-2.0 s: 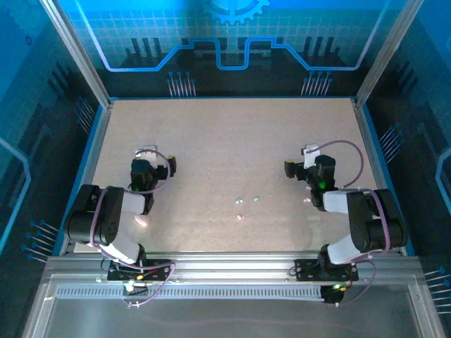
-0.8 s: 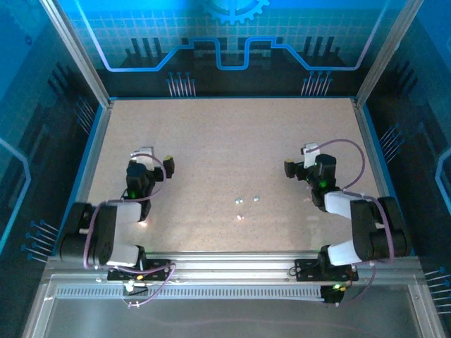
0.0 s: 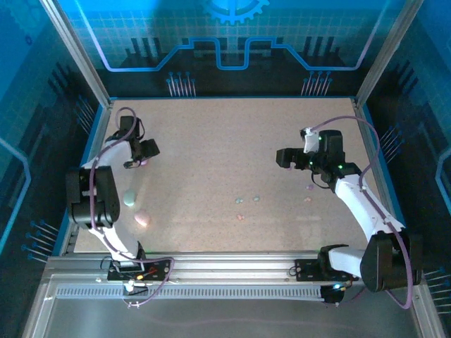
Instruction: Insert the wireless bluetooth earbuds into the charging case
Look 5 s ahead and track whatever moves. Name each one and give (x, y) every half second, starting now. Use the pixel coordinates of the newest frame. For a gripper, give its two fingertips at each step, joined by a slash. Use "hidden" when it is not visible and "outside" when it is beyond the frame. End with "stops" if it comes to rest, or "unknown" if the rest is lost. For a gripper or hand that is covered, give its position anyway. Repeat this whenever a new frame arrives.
purple charging case: (142, 158) (142, 158) (169, 159) (196, 160) (223, 161) (235, 172) (236, 172) (237, 173) (236, 170) (241, 152) (236, 152)
robot's left gripper: (134, 160)/(152, 151) (136, 160)/(153, 158) (141, 161)/(152, 159) (164, 156)/(172, 157) (217, 162)/(223, 168) (232, 170)/(234, 179) (233, 170)/(235, 179) (233, 170)/(235, 179) (227, 161)/(233, 180) (223, 150)/(231, 167) (233, 147)/(238, 164)
robot's right gripper: (278, 154)/(299, 154) (279, 156)/(300, 155) (279, 158)/(301, 158) (280, 158)/(301, 159) (275, 158)/(290, 163) (257, 155)/(266, 158) (238, 168)/(246, 170) (235, 172)/(241, 174) (238, 168)/(240, 170) (244, 150)/(245, 153) (241, 151)/(241, 153)

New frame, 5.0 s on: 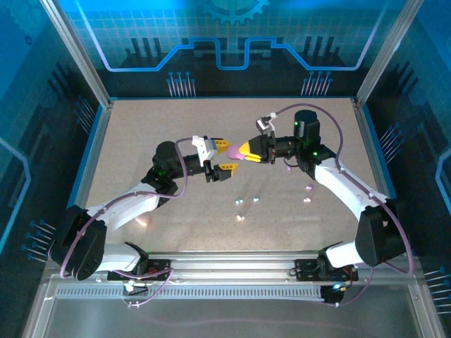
purple charging case: (236, 152) (236, 152) (239, 154) (239, 155) (237, 153) (237, 150) (237, 150) (237, 150) (239, 153) (242, 158) (244, 160)
robot's left gripper: (233, 147)/(238, 164) (234, 148)/(237, 160) (236, 150)/(239, 158) (236, 154)/(238, 163) (237, 147)/(240, 161) (238, 146)/(240, 158) (238, 146)/(240, 159) (238, 146)/(241, 160) (239, 151)/(241, 161) (242, 158)/(243, 167) (243, 159)/(244, 168)
robot's right gripper: (241, 151)/(241, 153) (241, 151)/(241, 154) (241, 150)/(243, 154) (244, 155)/(245, 157) (242, 151)/(243, 153) (243, 148)/(243, 150) (243, 149)/(243, 151) (243, 149)/(243, 151) (244, 146)/(246, 150) (250, 167)/(259, 154) (249, 168)/(257, 154)

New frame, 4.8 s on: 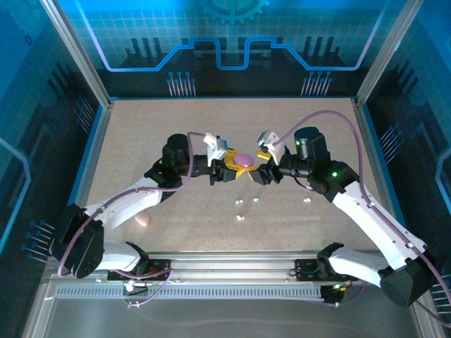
robot's left gripper: (243, 160)/(244, 168) (244, 158)/(245, 167) (245, 165)/(246, 174) (246, 165)/(247, 174) (246, 167)/(247, 176) (247, 168)/(247, 178) (248, 164)/(248, 178) stops
robot's right gripper: (249, 168)/(257, 154) (250, 167)/(258, 155) (254, 158)/(263, 148) (252, 161)/(259, 150) (247, 162)/(249, 156) (248, 161)/(248, 158) (248, 159)/(248, 156) stops

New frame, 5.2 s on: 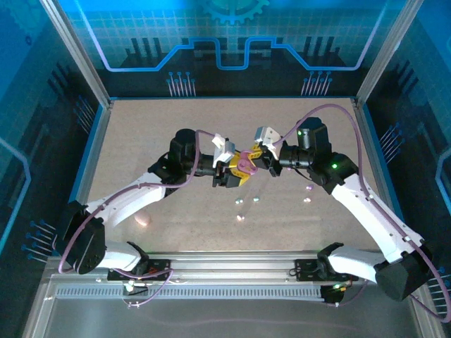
purple charging case: (247, 164) (247, 164) (247, 164) (247, 164) (246, 163) (243, 161) (240, 159) stops
robot's left gripper: (249, 164)/(249, 176) (249, 164)/(249, 177) (249, 164)/(249, 176) (249, 164)/(249, 176) (249, 165)/(249, 175) (246, 162)/(248, 171) (239, 160)/(242, 168) stops
robot's right gripper: (248, 155)/(249, 153) (248, 155)/(249, 153) (248, 156)/(249, 154) (248, 156)/(249, 153) (248, 156)/(249, 153) (263, 141)/(275, 129) (291, 158)/(301, 161) (291, 166)/(302, 169) (309, 181)/(318, 185) (307, 182)/(315, 187) (303, 183)/(311, 187)

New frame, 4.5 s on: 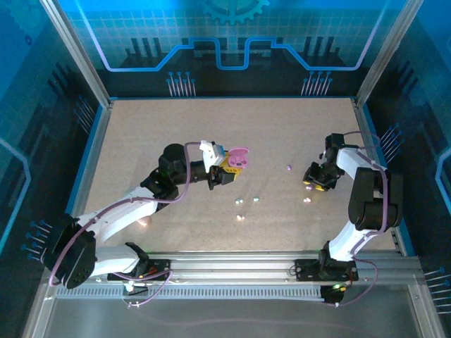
purple earbud: (309, 187) (306, 187) (302, 186) (299, 185) (297, 185) stops
robot's right gripper: (307, 182)/(315, 187) (303, 183)/(311, 187) (297, 183)/(304, 186) (295, 180)/(303, 183) (293, 179)/(300, 181) (291, 179)/(297, 181) (291, 180)/(297, 182) stops

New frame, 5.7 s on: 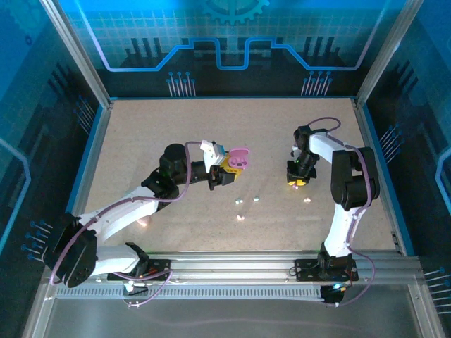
purple earbud: (295, 186) (290, 183) (275, 165) (261, 152) (251, 152) (244, 155) stops
robot's left gripper: (238, 161)/(241, 169) (238, 161)/(241, 169) (234, 154)/(238, 162) stops
robot's right gripper: (291, 184)/(296, 184) (289, 182)/(292, 183) (267, 147)/(267, 148) (261, 146)/(261, 148) (250, 147)/(250, 148) (243, 149)/(244, 150) (242, 151)/(244, 151) (241, 152)/(244, 152) (242, 152)/(246, 152) (253, 147)/(260, 145) (295, 154)/(302, 158)

